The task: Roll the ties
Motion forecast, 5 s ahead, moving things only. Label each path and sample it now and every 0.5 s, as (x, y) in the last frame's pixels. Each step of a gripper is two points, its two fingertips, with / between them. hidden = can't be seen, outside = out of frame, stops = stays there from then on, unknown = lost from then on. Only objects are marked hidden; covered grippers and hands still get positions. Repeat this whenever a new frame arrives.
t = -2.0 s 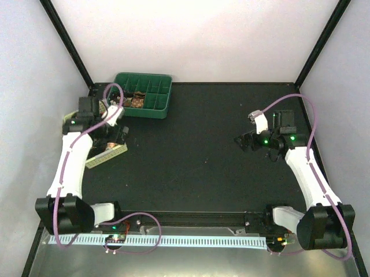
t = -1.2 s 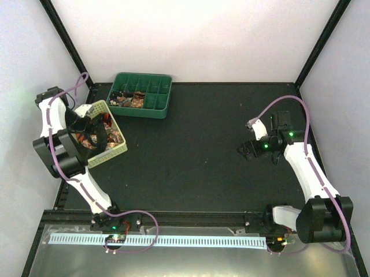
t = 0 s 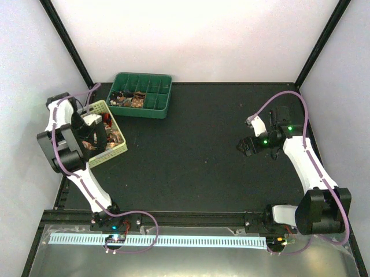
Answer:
black necktie: (98, 138) (98, 138) (98, 138) (96, 134) (94, 129) (109, 125) (136, 126) (164, 128) (179, 167) stops
left gripper: (91, 142)/(98, 134) (92, 143)/(98, 137) (94, 143)/(98, 139) (92, 135)/(95, 133) (88, 125)/(91, 123) (103, 121)/(106, 118) (130, 122)/(133, 119) (158, 123)/(161, 120) (184, 131)/(200, 128) (147, 168)/(156, 162) (146, 169)/(151, 163)
right gripper: (236, 147)/(247, 156) (236, 148)/(247, 157) (236, 150)/(247, 159) (237, 149)/(247, 159) (237, 149)/(247, 158) (239, 147)/(249, 156) (242, 144)/(251, 154) (245, 142)/(254, 152) (249, 147)/(259, 156) (218, 161)/(229, 167) (184, 169)/(193, 173)

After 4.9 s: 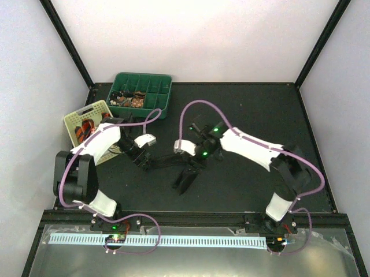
black necktie: (179, 167) (179, 167) (191, 157) (199, 152) (199, 152) (204, 154) (231, 158) (231, 158) (231, 158) (231, 160) (230, 162)
left gripper: (145, 170)/(151, 163) (147, 167)/(151, 163) (146, 163)/(150, 160) (146, 161)/(150, 158) (148, 158)/(153, 154) (148, 159)/(155, 154) (153, 167)/(165, 164) (162, 167)/(176, 164) (177, 161)/(187, 158) stops
right gripper: (186, 167)/(196, 172) (176, 174)/(184, 177) (209, 158)/(214, 159) (234, 143)/(238, 145) (231, 145)/(237, 148) (240, 153)/(244, 155) (267, 159)/(272, 161) (269, 141)/(277, 145) (263, 156)/(269, 158) stops

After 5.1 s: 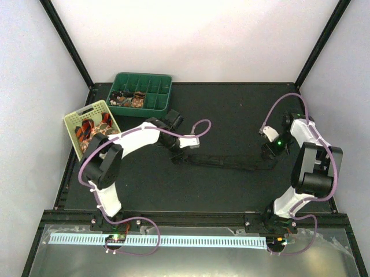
black necktie: (230, 162) (229, 163) (227, 168) (225, 168) (224, 168) (224, 168) (224, 168) (225, 168) (226, 168) (228, 167) (230, 166)
left gripper: (178, 163)/(186, 161) (180, 167)/(187, 165) (176, 175)/(183, 172) (162, 180)/(174, 176) (159, 182)/(172, 178) (158, 183)/(172, 178) (160, 182)/(174, 178) (162, 179)/(178, 175) (166, 175)/(181, 172) (168, 173)/(184, 170) (174, 171)/(190, 169)
right gripper: (265, 158)/(271, 160) (263, 164)/(268, 166) (261, 160)/(268, 163) (236, 155)/(245, 157) (205, 165)/(214, 168) (190, 168)/(198, 170) (187, 170)/(195, 172) (187, 170)/(195, 172) (189, 169)/(196, 172) (192, 168)/(199, 170) (199, 166)/(207, 168)

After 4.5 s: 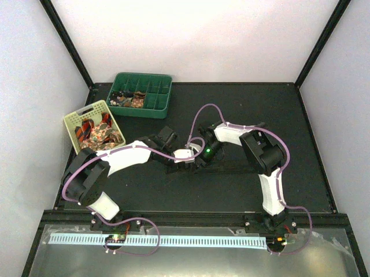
black necktie: (228, 167) (230, 166) (232, 165) (234, 165) (235, 164) (235, 164) (235, 164) stops
left gripper: (168, 173)/(184, 170) (174, 171)/(190, 169) (180, 169)/(196, 167) (184, 170)/(200, 168) (188, 169)/(203, 166) (191, 168)/(205, 164) (190, 170)/(204, 165) (188, 172)/(203, 167) (188, 173)/(202, 168) (186, 174)/(200, 169) (186, 175)/(201, 169)
right gripper: (193, 168)/(199, 170) (200, 166)/(207, 168) (207, 163)/(215, 166) (212, 161)/(219, 164) (215, 158)/(222, 162) (213, 157)/(221, 161) (211, 157)/(219, 161) (211, 158)/(218, 161) (210, 158)/(218, 161) (211, 156)/(219, 159) (209, 158)/(217, 162)

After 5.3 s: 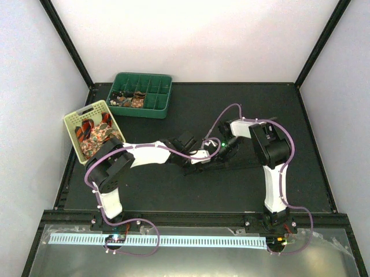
left gripper: (186, 175)/(201, 169) (179, 177)/(193, 171) (180, 178)/(194, 172) (184, 176)/(197, 170) (190, 175)/(203, 169) (192, 175)/(205, 168) (193, 174)/(206, 166) (194, 173)/(207, 165) (194, 173)/(207, 165) (194, 173)/(206, 165) (185, 175)/(198, 167)

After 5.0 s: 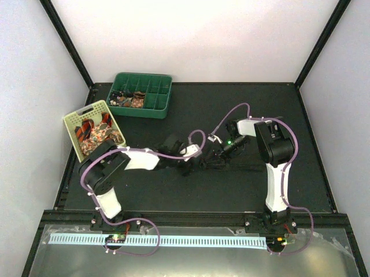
left gripper: (185, 175)/(198, 167) (186, 175)/(199, 168) (188, 173)/(201, 167) (189, 172)/(203, 167) (192, 172)/(206, 167) (193, 172)/(208, 165) (194, 171)/(209, 165) (188, 174)/(202, 167) stops

